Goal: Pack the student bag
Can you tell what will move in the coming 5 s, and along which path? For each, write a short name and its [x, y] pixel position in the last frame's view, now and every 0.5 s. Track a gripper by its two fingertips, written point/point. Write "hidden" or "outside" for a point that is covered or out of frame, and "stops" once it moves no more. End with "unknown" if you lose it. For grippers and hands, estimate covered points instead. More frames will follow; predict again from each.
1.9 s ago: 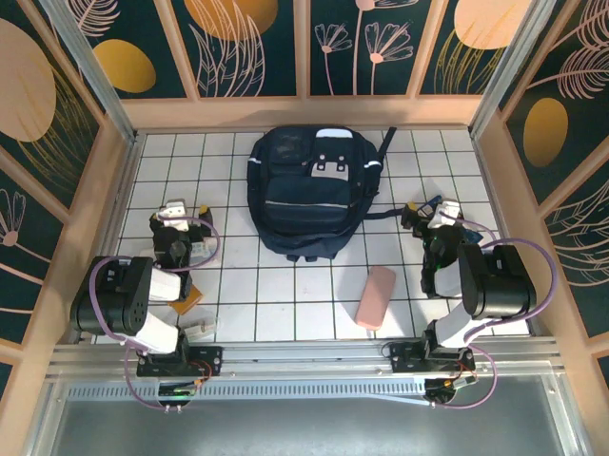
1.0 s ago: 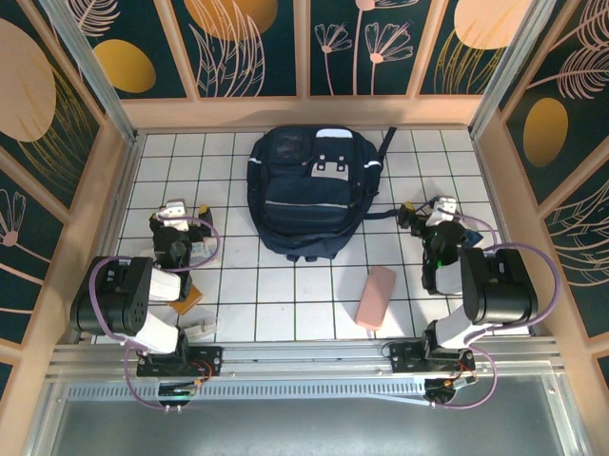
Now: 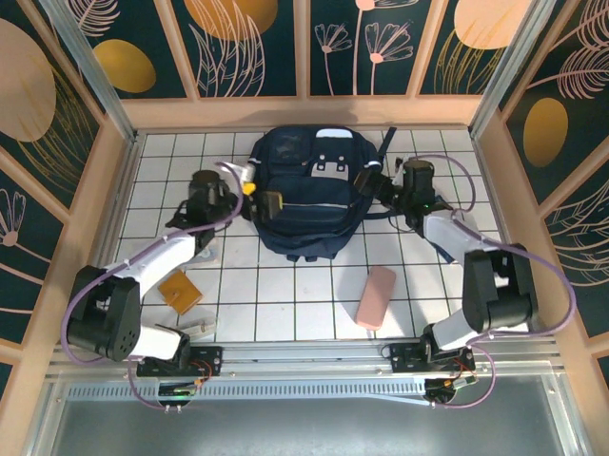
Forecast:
robot's left gripper: [253, 186]/[277, 195] [292, 218]/[299, 248] [306, 214]/[308, 224] [308, 217]/[308, 217] [312, 219]/[312, 219] [316, 218]/[316, 218] [315, 211]/[315, 211] [316, 212]/[316, 212] [317, 215]/[317, 217] [297, 214]/[298, 222] [276, 212]/[281, 242]
robot's right gripper: [359, 181]/[382, 193] [344, 213]/[345, 214] [331, 202]/[331, 202] [364, 199]/[378, 198] [366, 221]/[376, 211] [367, 210]/[371, 203] [371, 213]/[371, 213] [349, 222]/[349, 222] [341, 225]/[341, 225] [347, 221]/[347, 221] [351, 220]/[351, 220]

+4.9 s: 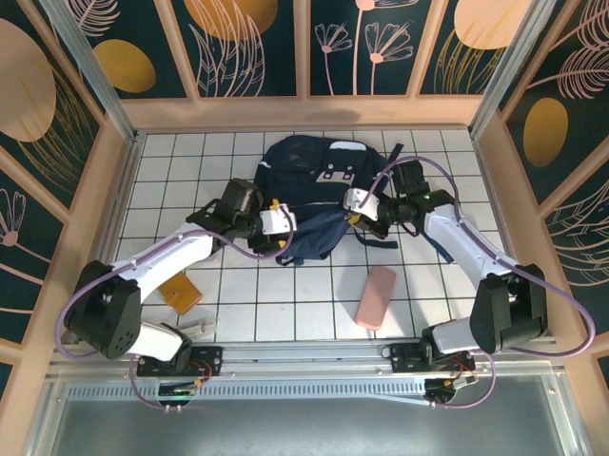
navy blue backpack: [317, 197] [318, 197] [321, 190] [324, 193] [326, 196] [329, 199] [327, 201] [326, 199] [329, 200] [331, 203] [335, 205]
robot's left gripper: [279, 211]/[283, 241] [278, 230]/[279, 241] [289, 218]/[289, 219] [307, 221]/[307, 222] [311, 230]/[311, 230] [310, 230]/[311, 231] [310, 225]/[313, 248] [273, 217]/[278, 243] [288, 225]/[288, 226] stops
robot's right gripper: [351, 220]/[351, 220] [353, 218]/[353, 218] [354, 210]/[354, 210] [337, 217]/[337, 217] [335, 229]/[335, 229] [325, 232]/[325, 232] [334, 233]/[334, 233] [344, 224]/[344, 224] [355, 227]/[355, 227] [347, 231]/[347, 231] [325, 247]/[325, 247]

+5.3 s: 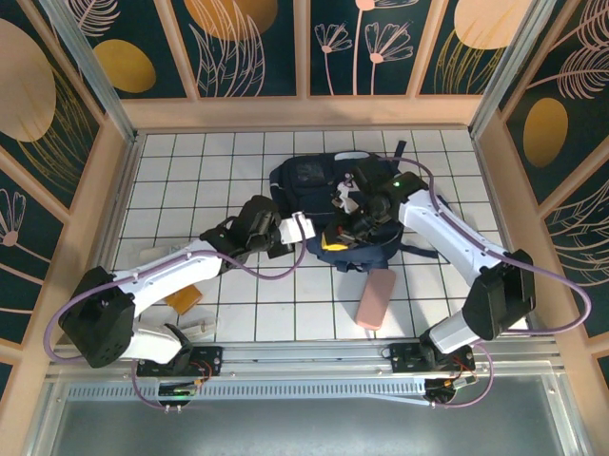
navy blue backpack: [338, 206] [300, 197] [278, 201] [285, 204] [289, 204] [292, 201] [295, 199] [298, 199] [299, 199] [301, 198] [303, 195]
robot's left gripper: [300, 230]/[300, 230] [292, 237]/[292, 238] [330, 218]/[332, 222] [293, 206]/[299, 232] [307, 217]/[307, 239] [313, 226]/[313, 227] [312, 217]/[313, 224] [320, 206]/[319, 227] [323, 215]/[321, 237] [331, 227]/[331, 227] [331, 214]/[331, 215]
robot's right gripper: [324, 247]/[324, 247] [322, 217]/[322, 217] [353, 199]/[353, 199] [367, 211]/[367, 211] [368, 201]/[368, 201] [367, 199]/[367, 199] [372, 215]/[372, 215] [373, 213]/[373, 213] [373, 214]/[373, 214] [372, 212]/[372, 212] [386, 218]/[388, 217]

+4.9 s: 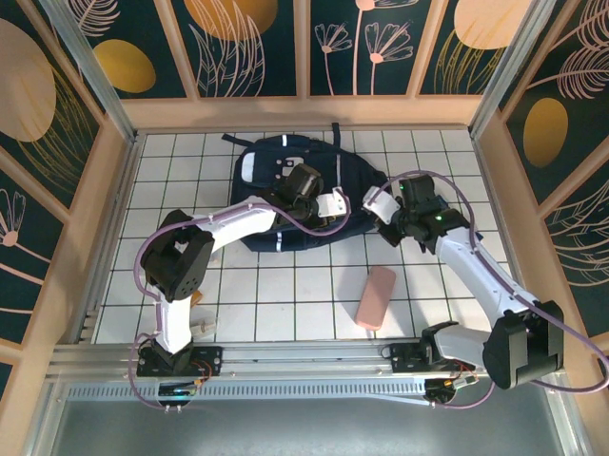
robot's left gripper: [332, 212]/[332, 213] [321, 214]/[321, 214] [320, 214]/[320, 214] [319, 215]/[319, 215] [319, 214]/[319, 214] [319, 218]/[319, 218] [319, 212]/[319, 212] [323, 209]/[323, 209] [323, 199]/[323, 199] [323, 188]/[327, 194] [324, 188]/[331, 208]
robot's right gripper: [379, 220]/[379, 220] [375, 232]/[387, 217] [376, 234]/[385, 219] [381, 234]/[389, 217] [376, 231]/[382, 217] [374, 226]/[375, 225] [369, 232]/[369, 232] [354, 248]/[354, 248] [351, 235]/[351, 235] [370, 218]/[370, 218] [368, 217]/[368, 217]

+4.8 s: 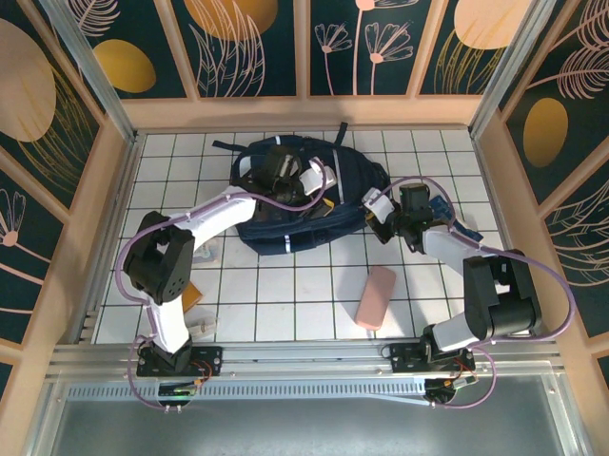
navy blue backpack: [304, 194] [304, 193] [303, 192] [307, 187] [314, 179] [315, 177] [316, 174] [316, 177] [319, 185] [320, 194] [318, 198]
robot's left gripper: [323, 186]/[331, 204] [331, 196]/[336, 217] [334, 197]/[338, 210] [337, 203]/[337, 203] [340, 182]/[340, 182] [337, 168]/[337, 169] [331, 157]/[331, 157] [321, 160]/[321, 160] [328, 180]/[328, 180] [323, 198]/[323, 198] [316, 204]/[316, 204]
robot's right gripper: [369, 218]/[369, 218] [368, 217]/[368, 217] [369, 216]/[369, 216] [369, 217]/[369, 217] [360, 224]/[360, 224] [331, 228]/[331, 228] [308, 223]/[309, 222] [315, 225]/[341, 208] [396, 161]/[419, 175] [387, 181]/[399, 199] [366, 189]/[372, 209]

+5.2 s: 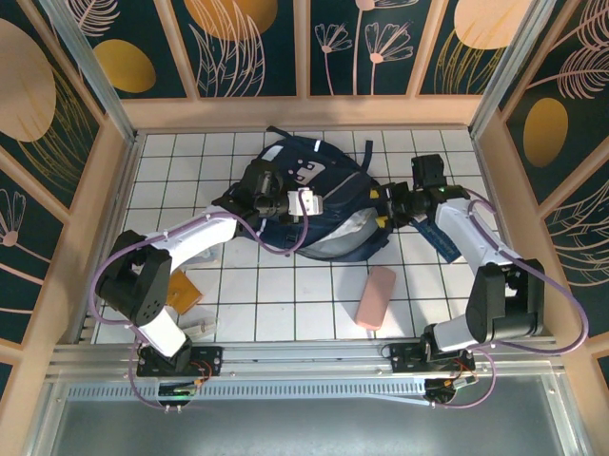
navy blue backpack: [318, 199] [318, 199] [323, 195] [330, 190] [330, 191] [326, 194] [327, 193] [327, 193] [326, 191] [325, 189] [318, 184]
robot's left gripper: [318, 202]/[318, 202] [319, 203]/[319, 203] [314, 186]/[314, 186] [294, 165]/[294, 165] [287, 162]/[287, 163] [279, 160]/[287, 180] [301, 169]/[308, 194] [313, 175]/[314, 177] [318, 176]/[318, 177] [308, 159]/[308, 159] [306, 164]/[306, 164]
robot's right gripper: [372, 198]/[377, 218] [374, 206]/[377, 217] [382, 188]/[382, 188] [367, 170]/[367, 170] [353, 171]/[353, 171] [345, 172]/[345, 172] [341, 163]/[341, 163] [340, 163]/[340, 163] [337, 161]/[337, 161] [373, 192]/[390, 211] [438, 228]/[451, 256]

